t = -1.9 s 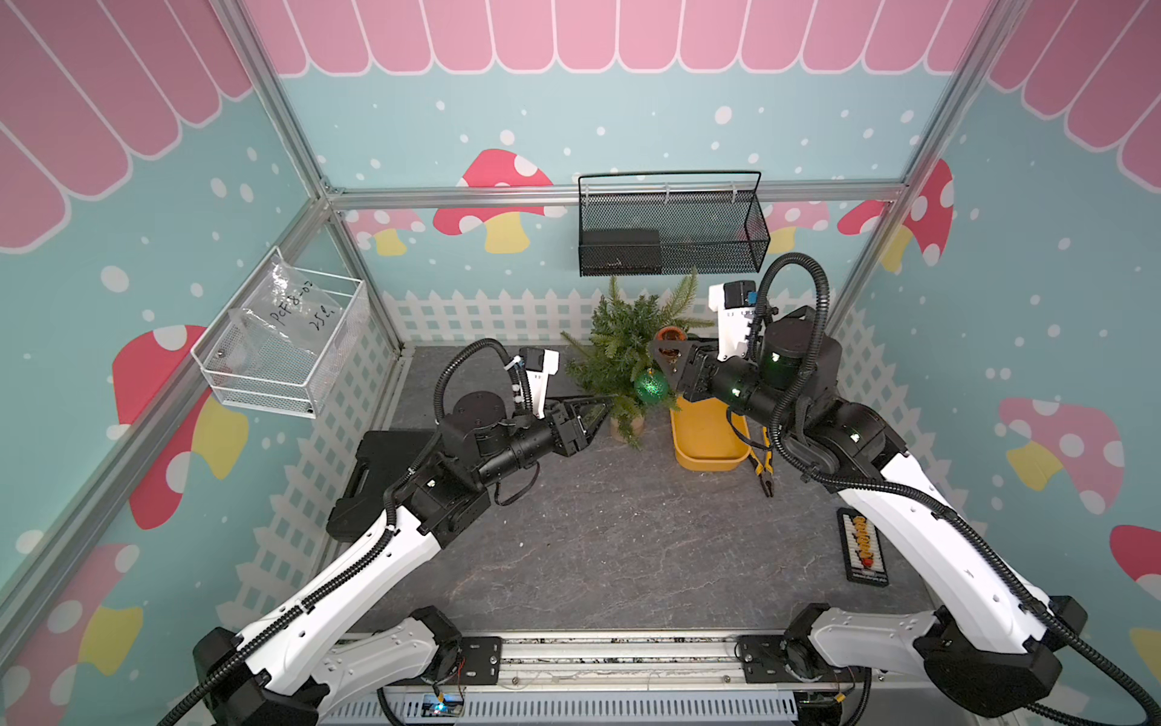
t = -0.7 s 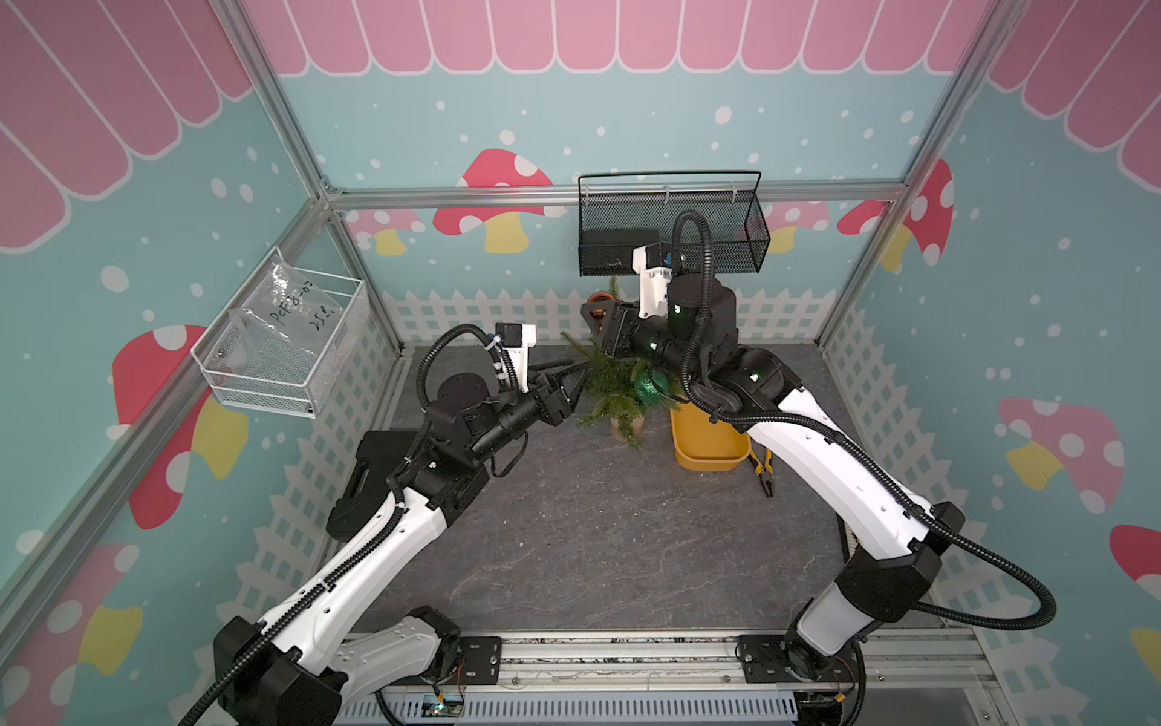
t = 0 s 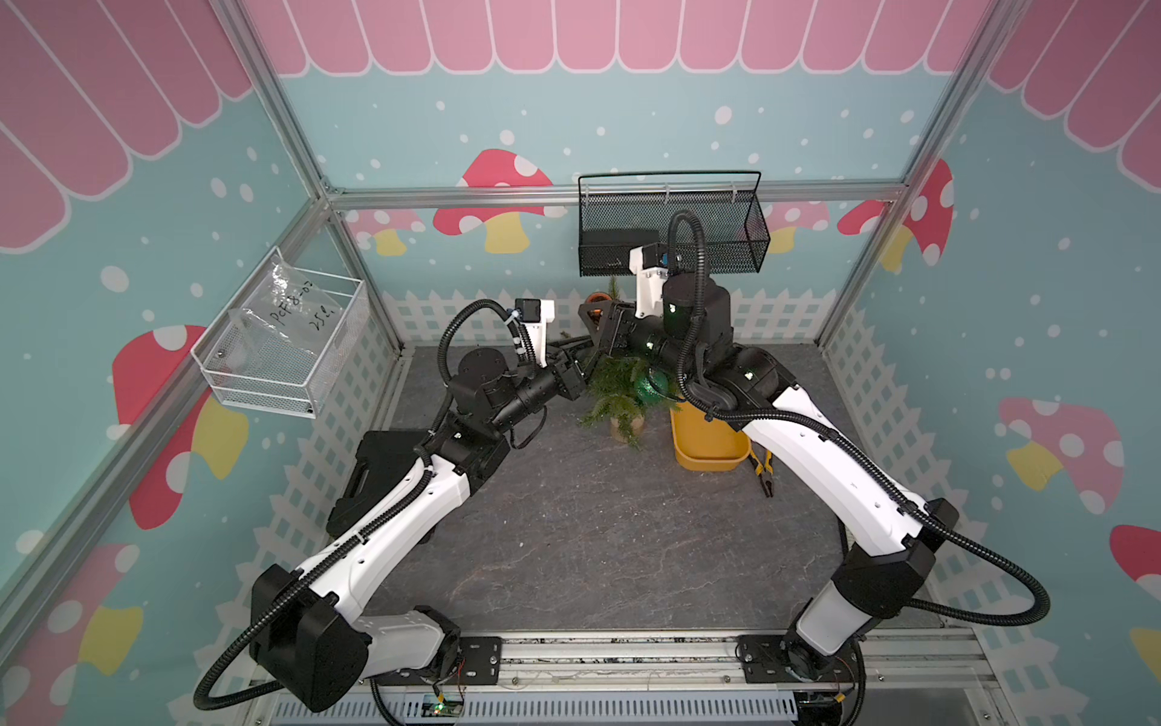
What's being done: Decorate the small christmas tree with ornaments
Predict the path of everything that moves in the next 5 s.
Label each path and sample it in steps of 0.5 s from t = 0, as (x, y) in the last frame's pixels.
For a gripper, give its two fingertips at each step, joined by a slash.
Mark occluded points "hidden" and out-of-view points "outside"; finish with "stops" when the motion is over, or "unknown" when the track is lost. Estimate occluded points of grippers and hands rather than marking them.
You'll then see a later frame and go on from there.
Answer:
copper ball ornament: (599, 305) (599, 305) (601, 306) (605, 307) (610, 307) (611, 304) (611, 303) (612, 302) (614, 301) (618, 304) (626, 305)
right gripper: (579, 309)/(593, 298) (580, 308)/(594, 298) (582, 308)/(596, 298) (585, 312)/(600, 300) (590, 312)/(605, 300) (591, 306)/(606, 297) (591, 305)/(606, 296) (594, 304)/(607, 295) (596, 303)/(609, 294) (598, 306)/(612, 297) (607, 307)/(620, 298)

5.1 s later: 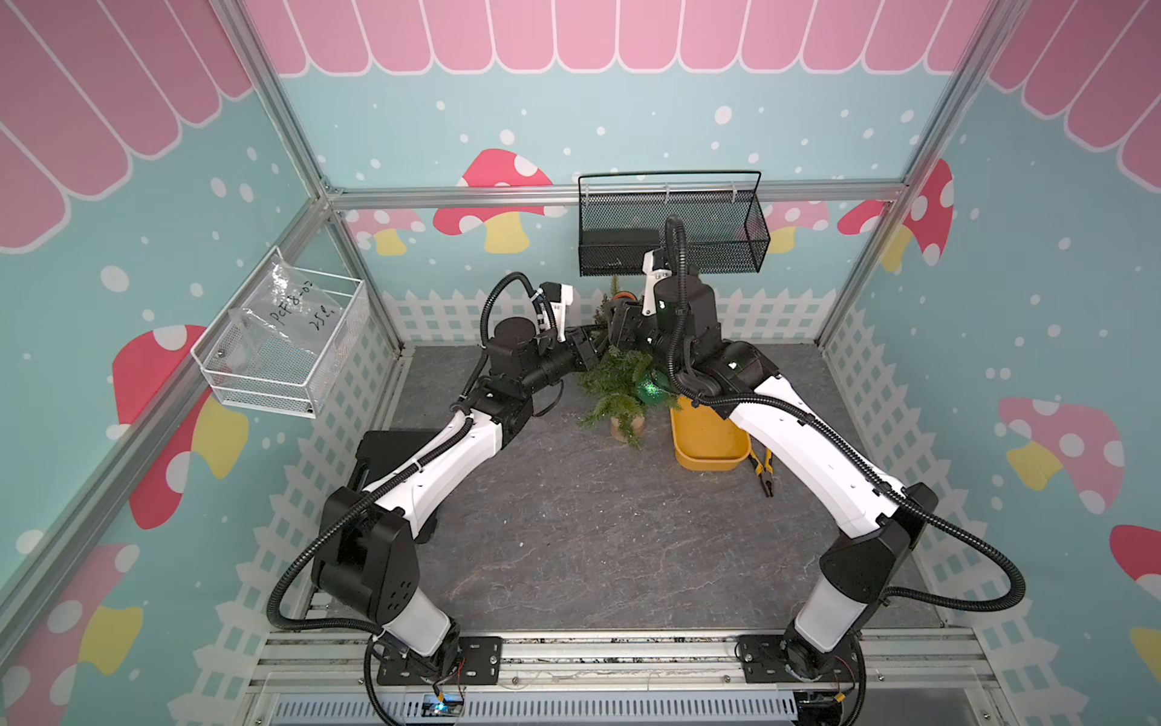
copper ball ornament: (628, 305) (623, 306) (621, 300) (619, 290) (622, 285) (626, 289) (612, 296) (608, 297) stops
right gripper: (610, 307)/(622, 298) (604, 308)/(618, 299) (601, 301)/(615, 292) (599, 291)/(613, 282) (604, 287)/(617, 278) (608, 291)/(621, 281) (592, 300)/(607, 289) (588, 301)/(602, 290) stops

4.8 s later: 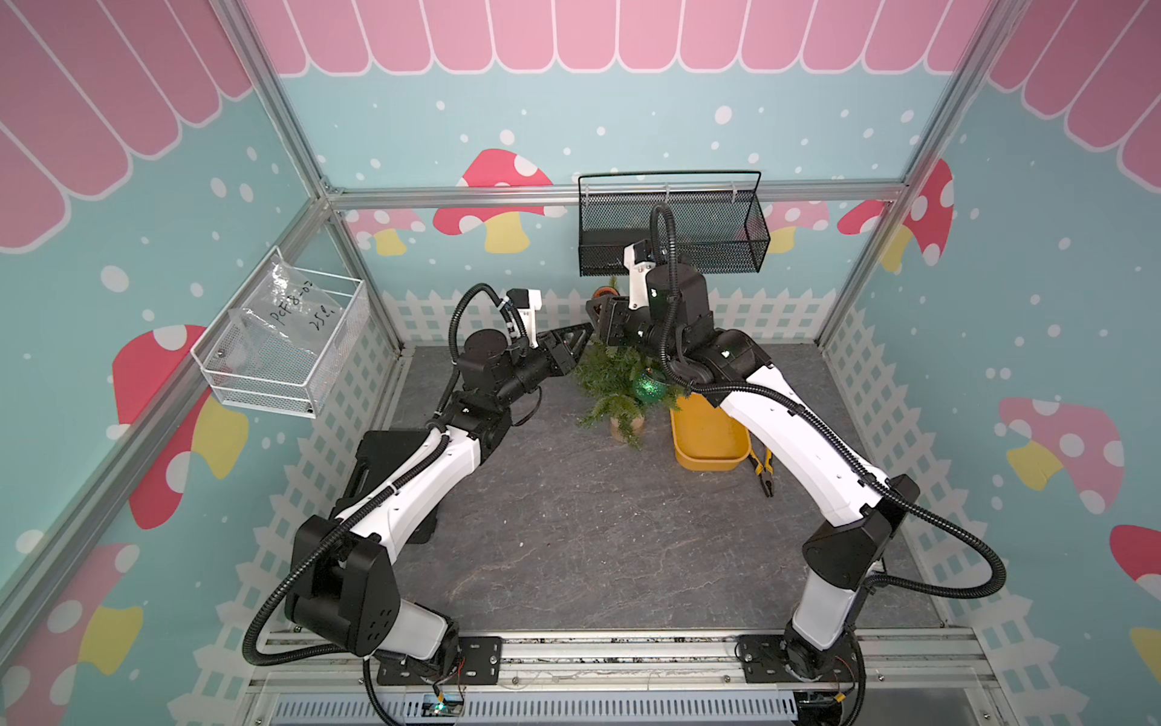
copper ball ornament: (604, 298) (597, 303) (594, 317) (597, 338) (601, 356) stops
left gripper: (593, 323)/(591, 332) (590, 332)/(590, 339) (585, 333)/(585, 342) (579, 340)/(580, 350) (579, 356)/(582, 367) (591, 386)/(592, 394) (602, 424)/(601, 433) (561, 448)/(560, 463) (505, 427)/(506, 445) (488, 437)/(494, 454) (487, 434)/(495, 452)
right gripper: (586, 303)/(599, 290) (579, 308)/(592, 297) (574, 312)/(589, 304) (573, 311)/(590, 305) (594, 321)/(615, 314) (652, 360)/(676, 351) (677, 411)/(700, 412) (719, 439)/(738, 447) (860, 466)/(845, 465) (893, 508)/(870, 505) (877, 487)/(859, 483)

